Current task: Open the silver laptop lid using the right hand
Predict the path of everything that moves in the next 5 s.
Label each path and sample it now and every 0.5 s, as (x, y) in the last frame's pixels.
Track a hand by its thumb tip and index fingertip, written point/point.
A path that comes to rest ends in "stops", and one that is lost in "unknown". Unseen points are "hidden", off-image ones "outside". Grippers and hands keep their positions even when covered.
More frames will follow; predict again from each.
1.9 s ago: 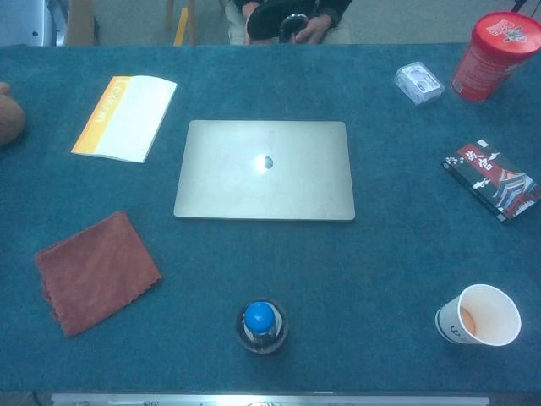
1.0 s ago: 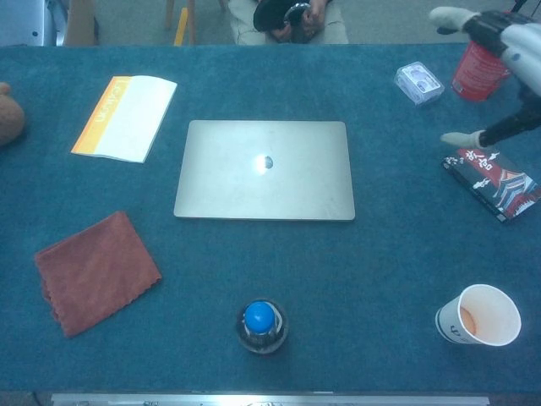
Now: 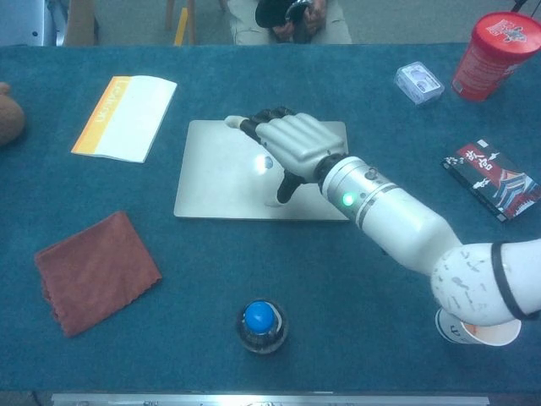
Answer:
silver laptop: (265, 171) (265, 171) (265, 171) (265, 168) (263, 160) (261, 155) stops
left robot hand: outside outside outside outside outside outside outside (8, 219)/(41, 168) (53, 232)/(103, 170) (97, 234)/(150, 178) (130, 230)/(178, 178)
right robot hand: (267, 202)/(227, 122) (251, 221)/(212, 146) (249, 223)/(212, 152) (247, 219)/(213, 151) (241, 202)/(207, 146) (240, 183)/(206, 130) (238, 165)/(203, 110) (238, 152)/(203, 96) (238, 145)/(204, 88) (238, 143)/(203, 86) (238, 140)/(204, 84)

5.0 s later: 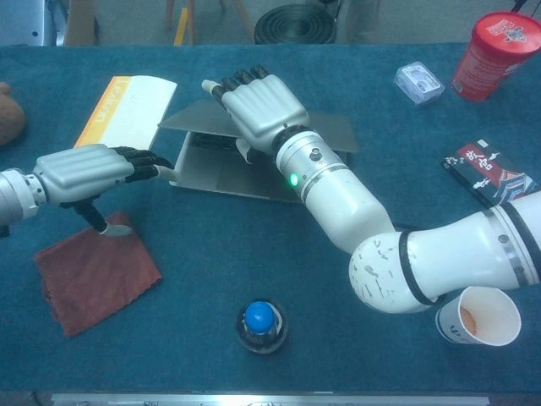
silver laptop: (261, 152) (261, 152) (261, 152) (262, 148) (265, 132) (265, 115) (267, 104) stops
left robot hand: (130, 230)/(178, 178) (145, 229)/(191, 183) (146, 236)/(192, 187) (146, 236)/(192, 187) (145, 233)/(190, 185) (145, 233)/(190, 185) (145, 233)/(190, 185) (143, 233)/(189, 184) (132, 215)/(176, 163) (88, 182)/(123, 121) outside
right robot hand: (238, 140)/(204, 84) (237, 140)/(202, 82) (239, 139)/(205, 82) (249, 119)/(217, 59) (270, 77)/(243, 13) (301, 48)/(278, 2) (329, 29)/(307, 0) (349, 21)/(328, 0) (344, 15)/(322, 0) (385, 21)/(365, 0) (475, 52)/(471, 0)

